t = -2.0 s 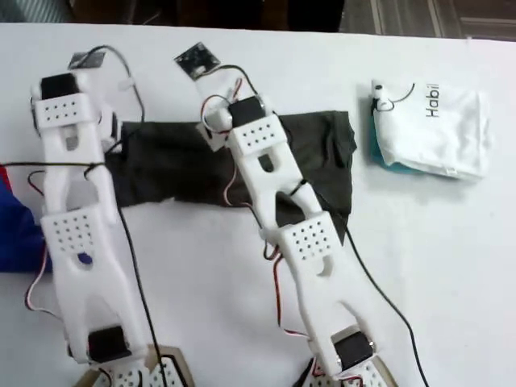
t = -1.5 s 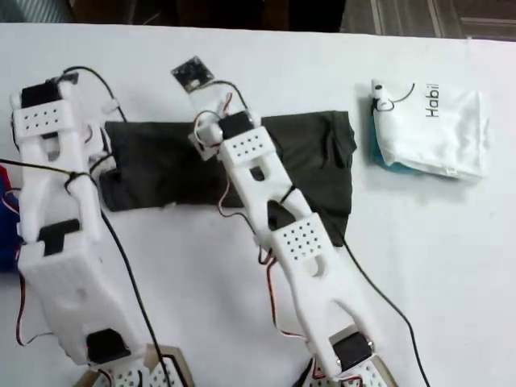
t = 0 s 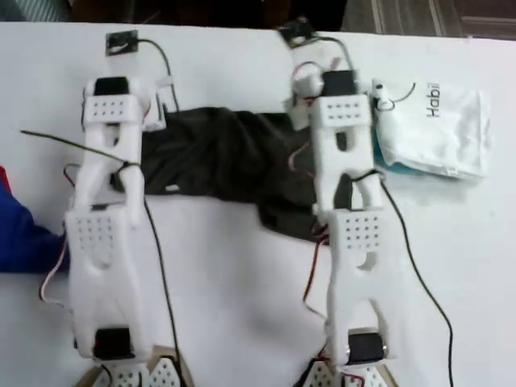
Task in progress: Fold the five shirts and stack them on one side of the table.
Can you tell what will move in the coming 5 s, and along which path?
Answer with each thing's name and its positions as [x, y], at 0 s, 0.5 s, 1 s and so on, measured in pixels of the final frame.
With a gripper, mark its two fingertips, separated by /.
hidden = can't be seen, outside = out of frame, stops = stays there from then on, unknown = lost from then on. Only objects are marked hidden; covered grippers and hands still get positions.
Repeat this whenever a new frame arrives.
dark gray shirt: [244, 163] [242, 164] [240, 164] [239, 164] [239, 164] [239, 164] [239, 164] [239, 163] [239, 162] [233, 156] [228, 149]
left gripper: [146, 134]/[152, 134] [130, 138]/[136, 137] [119, 129]/[126, 128] [121, 140]/[127, 139] [122, 167]/[129, 167] [123, 178]/[130, 178] stops
right gripper: [314, 135]/[320, 134] [340, 141]/[345, 140] [349, 131]/[355, 129] [343, 138]/[348, 137] [328, 171]/[334, 169] [315, 203]/[323, 197] [302, 226]/[315, 216] [303, 223]/[312, 216] [304, 221]/[309, 216] [306, 187]/[310, 183] [312, 150]/[317, 147]

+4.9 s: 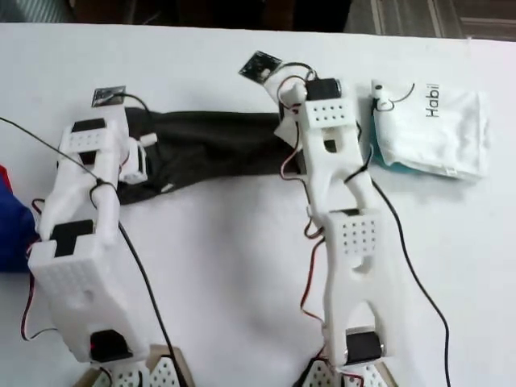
dark gray shirt: [228, 149] [229, 150] [232, 154] [233, 156] [234, 157] [234, 158] [234, 154] [235, 148] stops
right gripper: [307, 153]/[312, 150] [330, 141]/[335, 138] [341, 149]/[346, 145] [334, 170]/[339, 167] [331, 170]/[336, 167] [331, 155]/[336, 152] [334, 148]/[339, 144] [333, 138]/[338, 135] [318, 145]/[322, 142] [301, 154]/[306, 150] [285, 162]/[289, 159]

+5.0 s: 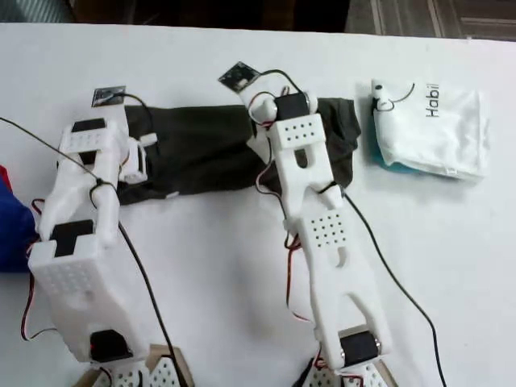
right gripper: [285, 162]/[289, 159] [290, 158]/[295, 155] [296, 155]/[300, 151] [304, 159]/[309, 156] [329, 186]/[334, 183] [331, 178]/[336, 174] [320, 189]/[325, 185] [328, 191]/[333, 188] [320, 186]/[325, 183] [317, 190]/[321, 187] [321, 181]/[326, 178]

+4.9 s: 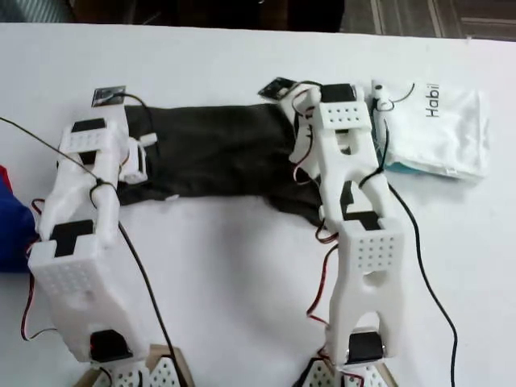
right gripper: [322, 181]/[327, 177] [320, 184]/[325, 181] [320, 186]/[325, 183] [327, 188]/[332, 185] [334, 179]/[339, 176] [327, 160]/[332, 157] [329, 150]/[334, 147] [342, 147]/[346, 143] [355, 142]/[360, 139] [370, 140]/[375, 137] [350, 141]/[355, 138]

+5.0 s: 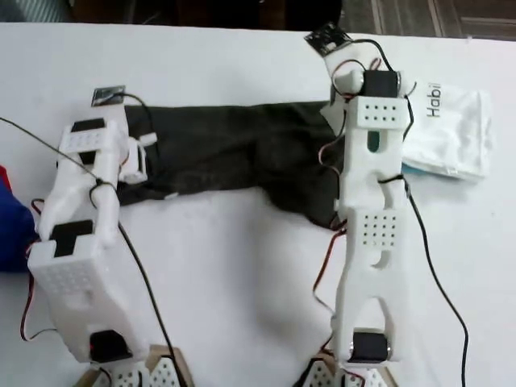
right gripper: [350, 141]/[355, 138] [326, 150]/[331, 147] [313, 163]/[318, 160] [312, 149]/[317, 146] [337, 145]/[342, 142] [346, 143]/[351, 139] [319, 140]/[324, 137] [344, 140]/[349, 137] [357, 146]/[362, 143] [353, 157]/[357, 154] [359, 161]/[364, 158]

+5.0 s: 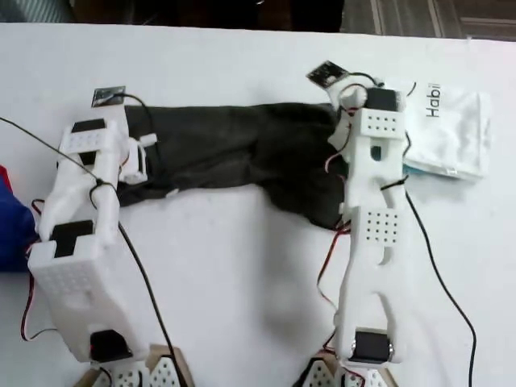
dark gray shirt: [244, 153] [246, 155] [244, 155] [244, 155] [244, 155] [233, 157] [227, 158] stops
left gripper: [123, 179]/[130, 179] [123, 179]/[130, 179] [123, 179]/[130, 179] [123, 179]/[130, 179] [122, 179]/[128, 179] [112, 181]/[118, 180] [107, 182]/[114, 181] stops
right gripper: [359, 161]/[364, 158] [372, 167]/[377, 164] [368, 132]/[373, 130] [352, 135]/[357, 133] [343, 136]/[349, 134] [317, 147]/[323, 145] [286, 151]/[292, 149] [325, 139]/[331, 137] [339, 125]/[345, 123] [296, 150]/[301, 147] [297, 156]/[302, 152]

